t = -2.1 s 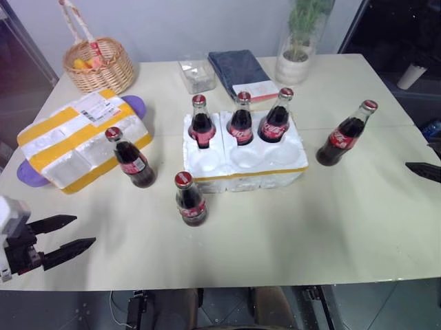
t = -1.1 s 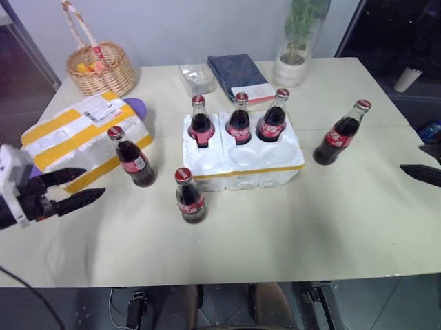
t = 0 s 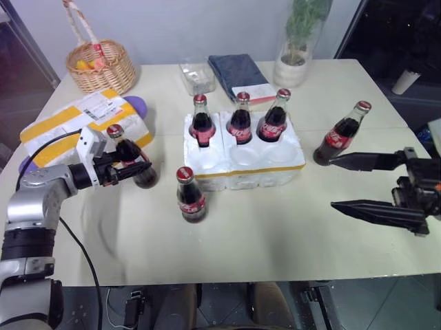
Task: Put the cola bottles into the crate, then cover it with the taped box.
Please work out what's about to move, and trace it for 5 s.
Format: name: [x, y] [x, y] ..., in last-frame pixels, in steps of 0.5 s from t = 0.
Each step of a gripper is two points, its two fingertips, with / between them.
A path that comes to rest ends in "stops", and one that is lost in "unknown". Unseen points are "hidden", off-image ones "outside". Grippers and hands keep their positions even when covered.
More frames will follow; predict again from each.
glass cola bottle: [133, 159] [150, 82] [209, 103] [251, 141] [249, 144] [253, 144] [253, 144] [256, 144] [252, 144] [247, 144] [247, 144]
glass cola bottle: [191, 197] [196, 194] [194, 194] [192, 195] [193, 195] [197, 193] [195, 193] [173, 163] [184, 139] [204, 141] [206, 146]
white foam box with yellow tape: [87, 140] [93, 133] [89, 135] [85, 137] [87, 136] [94, 133] [94, 133] [96, 131] [90, 134] [86, 136] [87, 136]
left gripper: [136, 151]/[152, 164] [155, 81]/[174, 100] [214, 90]/[224, 117] [259, 115]/[256, 149] [162, 119]/[163, 150] [178, 177]/[193, 204] [195, 182]/[212, 206] [175, 156]/[189, 176] [187, 133]/[196, 155] [197, 126]/[203, 153] [205, 123]/[210, 156]
right gripper: [330, 204]/[328, 161] [325, 196]/[328, 157] [330, 190]/[340, 155] [338, 184]/[354, 151] [329, 180]/[342, 149] [328, 174]/[339, 145] [331, 173]/[343, 145] [331, 172]/[344, 146] [332, 171]/[347, 145] [340, 169]/[359, 147] [343, 158]/[367, 144]

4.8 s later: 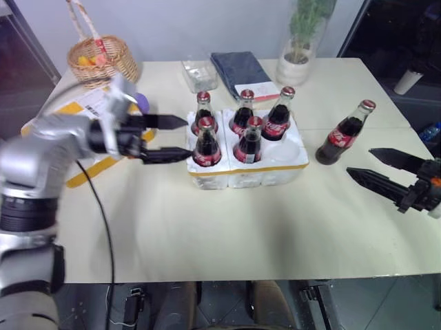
glass cola bottle: [342, 134] [342, 134] [342, 134] [345, 126] [338, 82] [289, 129] [283, 140] stops
white foam box with yellow tape: [87, 136] [87, 136] [86, 137] [83, 139] [80, 140] [80, 140] [80, 140] [87, 135] [93, 129] [95, 116] [144, 34]
left gripper: [188, 123]/[194, 153] [230, 124]/[234, 161] [248, 117]/[251, 159] [241, 114]/[245, 153] [220, 118]/[226, 154] [218, 113]/[225, 150] [133, 110]/[154, 142] [14, 180]/[41, 194] [38, 146]/[55, 155] [38, 136]/[53, 144] [61, 63]/[78, 75]
right gripper: [346, 168]/[368, 150] [339, 143]/[365, 136] [328, 138]/[353, 133] [322, 133]/[348, 128] [300, 102]/[331, 92] [264, 151]/[288, 135] [320, 123]/[341, 101] [353, 145]/[363, 122] [351, 164]/[358, 134] [356, 168]/[362, 135] [355, 169]/[361, 137]

